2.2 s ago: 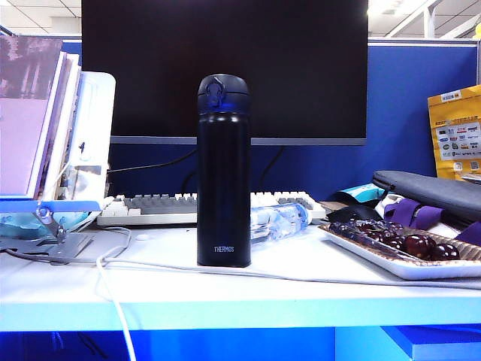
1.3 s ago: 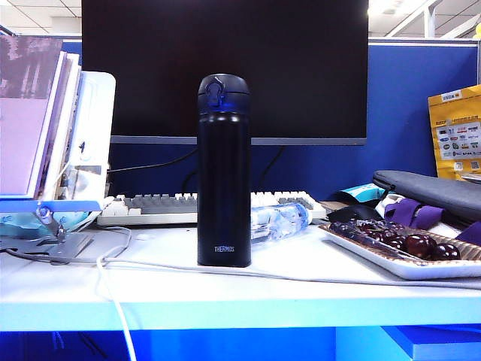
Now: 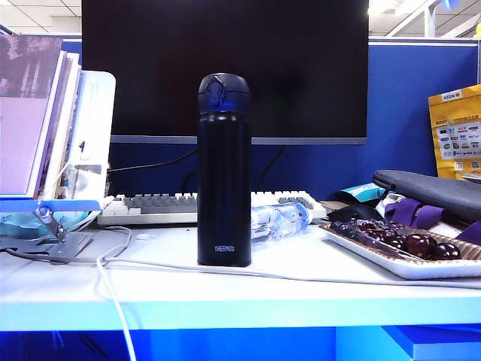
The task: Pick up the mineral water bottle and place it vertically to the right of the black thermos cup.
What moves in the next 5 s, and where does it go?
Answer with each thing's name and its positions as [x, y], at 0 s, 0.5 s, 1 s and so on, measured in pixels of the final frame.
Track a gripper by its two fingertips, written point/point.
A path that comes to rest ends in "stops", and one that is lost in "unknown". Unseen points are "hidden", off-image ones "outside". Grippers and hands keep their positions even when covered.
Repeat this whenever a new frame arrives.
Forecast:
clear mineral water bottle: [269, 223] [269, 223] [269, 223] [269, 223] [269, 223] [269, 223] [269, 223] [268, 223] [268, 223] [266, 219] [262, 197]
tray of cherries: [404, 248] [404, 248] [404, 248] [404, 248] [404, 248] [404, 248] [404, 248] [405, 247] [404, 245] [398, 245] [392, 245]
robot's right gripper: outside [329, 45]/[369, 81] [285, 78]/[325, 106] [281, 142]/[315, 171] [278, 160]/[305, 193] [285, 174]/[319, 204] [278, 198]/[312, 228] [277, 201]/[310, 231] [274, 202]/[306, 233] [278, 210]/[297, 229] [274, 193]/[291, 214]

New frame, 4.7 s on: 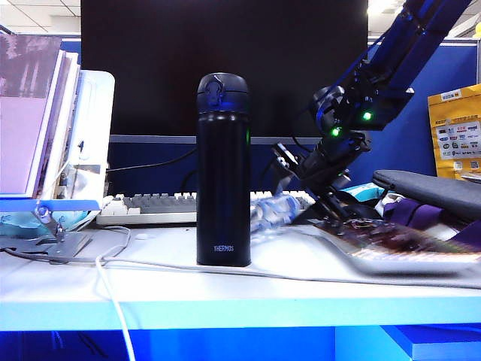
clear mineral water bottle: [264, 215] [261, 179] [280, 143] [298, 62] hidden hidden [405, 6] [352, 43] [319, 104] [297, 139] [290, 175]
robot's right gripper: [274, 202]/[292, 222] [267, 163]/[282, 183] [270, 139]/[292, 150] outside outside outside outside outside [298, 66]/[329, 66] [265, 100]/[295, 100] [274, 130]/[305, 131]

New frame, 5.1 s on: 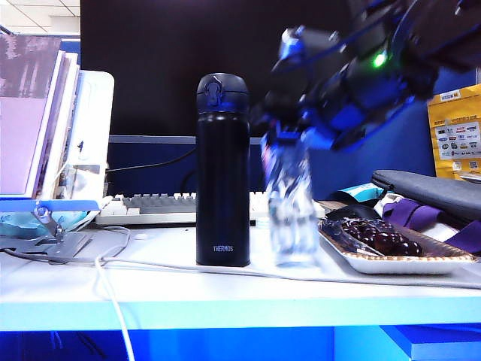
clear mineral water bottle: [289, 185] [283, 185] [286, 184] [275, 189] [275, 190] [280, 190] [271, 190] stops
robot's right gripper: [270, 140]/[301, 140] [263, 147]/[294, 147] [267, 138]/[297, 135] [256, 150]/[287, 147] [265, 155]/[300, 152] [269, 151]/[304, 149] [254, 155]/[290, 152] [252, 183]/[300, 176] [257, 104]/[310, 100] outside outside

